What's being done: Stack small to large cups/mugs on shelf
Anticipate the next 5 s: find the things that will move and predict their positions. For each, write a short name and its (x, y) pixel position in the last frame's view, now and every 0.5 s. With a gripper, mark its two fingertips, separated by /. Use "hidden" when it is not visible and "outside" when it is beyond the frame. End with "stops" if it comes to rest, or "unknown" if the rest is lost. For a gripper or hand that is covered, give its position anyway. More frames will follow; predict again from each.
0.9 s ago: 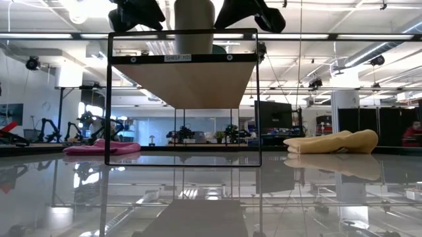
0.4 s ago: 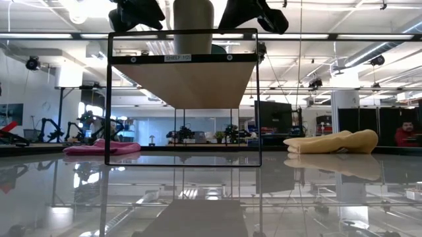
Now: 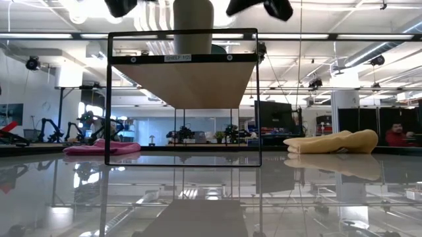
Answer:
robot's left gripper: (156, 1)/outside outside outside outside outside outside (93, 38)/(88, 29) (103, 65)/(100, 57) (104, 71)/(101, 63) stops
robot's right gripper: (227, 19)/(227, 19) outside outside outside outside outside outside (332, 24)/(332, 24) stops

